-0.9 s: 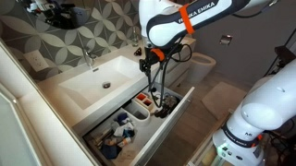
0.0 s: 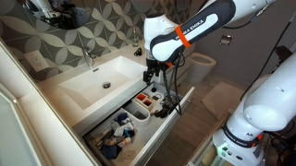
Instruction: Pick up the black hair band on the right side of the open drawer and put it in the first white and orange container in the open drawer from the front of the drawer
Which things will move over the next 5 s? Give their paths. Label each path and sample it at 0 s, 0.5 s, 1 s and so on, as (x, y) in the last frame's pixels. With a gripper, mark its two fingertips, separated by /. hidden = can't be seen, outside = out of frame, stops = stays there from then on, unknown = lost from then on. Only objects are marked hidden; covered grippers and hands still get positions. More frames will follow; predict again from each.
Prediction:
gripper: (157, 76)/(149, 84) (162, 84)/(160, 93) (166, 86)/(165, 94) (166, 86)/(165, 94) (165, 88)/(166, 96) (162, 91)/(162, 99) (161, 92)/(161, 100) (162, 93)/(162, 101) (160, 95)/(160, 102) (160, 96)/(159, 101) (159, 98)/(159, 100)

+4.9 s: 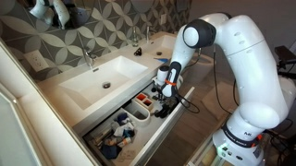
black hair band: (158, 96) (158, 96) (158, 95) (157, 94) (155, 95) (153, 96) (150, 98) (149, 100) (148, 101) stops
gripper: (159, 97)/(159, 101) (159, 98)/(159, 99) (159, 98)/(159, 98) (160, 94)/(160, 95) (157, 98)/(157, 98) (150, 100)/(150, 100) (150, 101)/(150, 101) (149, 102)/(149, 102) (147, 102)/(148, 103) (146, 99)/(148, 104) (152, 95)/(155, 102)

